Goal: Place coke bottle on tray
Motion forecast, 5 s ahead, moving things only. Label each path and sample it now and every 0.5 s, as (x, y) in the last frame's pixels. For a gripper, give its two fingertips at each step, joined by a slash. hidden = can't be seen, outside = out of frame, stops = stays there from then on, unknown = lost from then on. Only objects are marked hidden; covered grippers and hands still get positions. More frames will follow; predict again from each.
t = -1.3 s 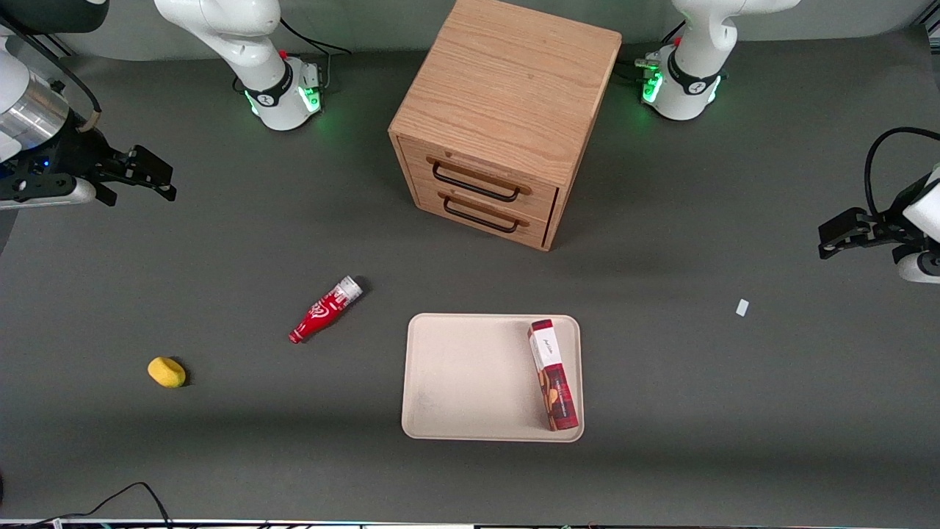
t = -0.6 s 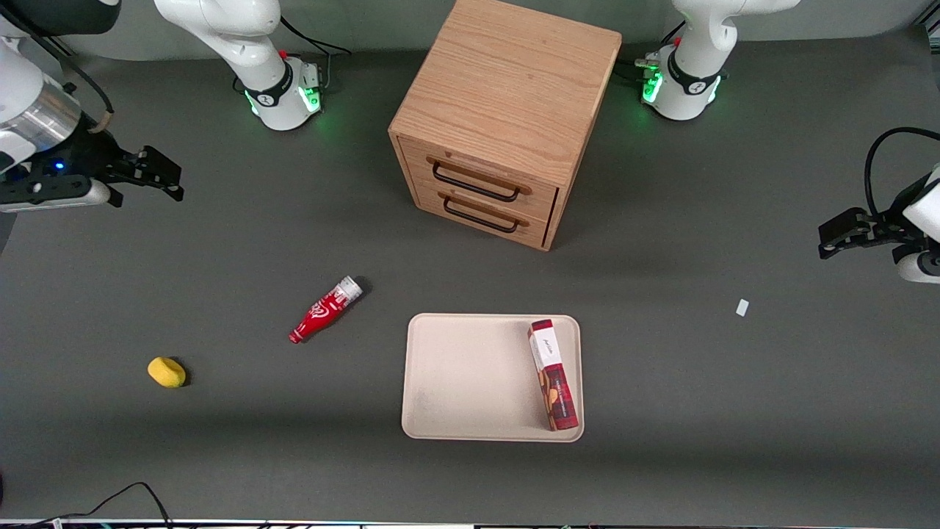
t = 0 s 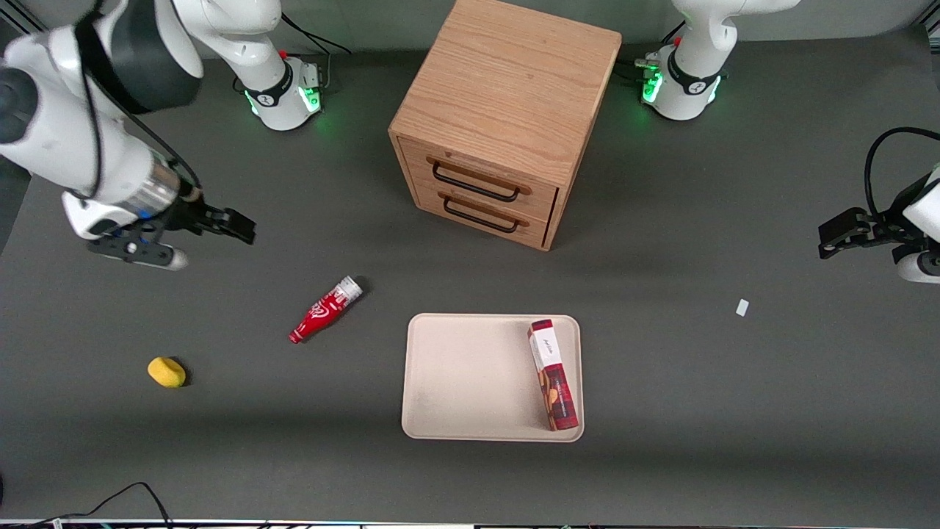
red coke bottle: (326, 309) (326, 309) (326, 309) (326, 309) (325, 309) (308, 315) (289, 322) (293, 335) (341, 349) (374, 360) (406, 371)
gripper: (206, 231)/(253, 240) (262, 261)/(299, 283) (291, 289)/(319, 317) (313, 294)/(338, 321) (322, 297)/(344, 322) (326, 304)/(340, 319) (287, 312)/(305, 327) (267, 326)/(292, 338) (350, 348)/(378, 350) (408, 365)/(432, 361) (417, 375)/(439, 371)

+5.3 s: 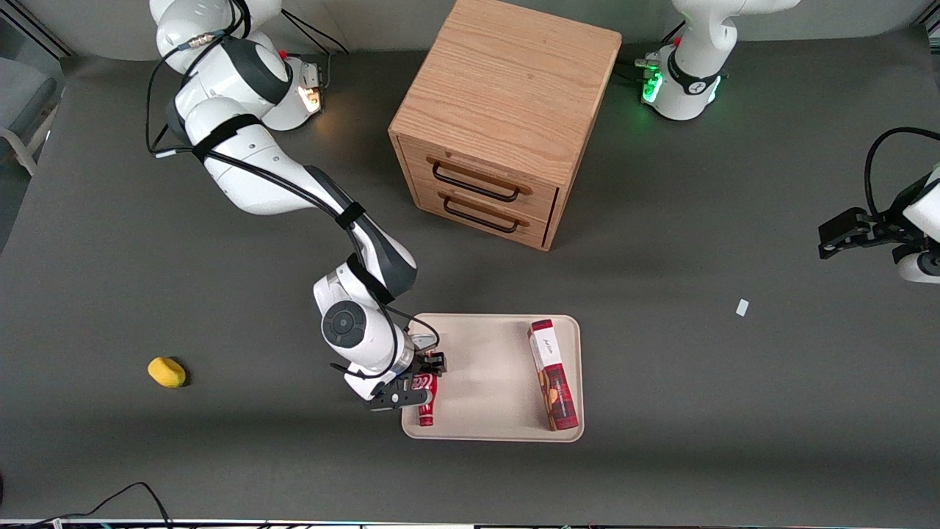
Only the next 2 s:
gripper: (415, 376)/(440, 373) (408, 378)/(446, 373) (408, 380)/(446, 375) (344, 384)/(388, 382) (236, 327)/(285, 329)

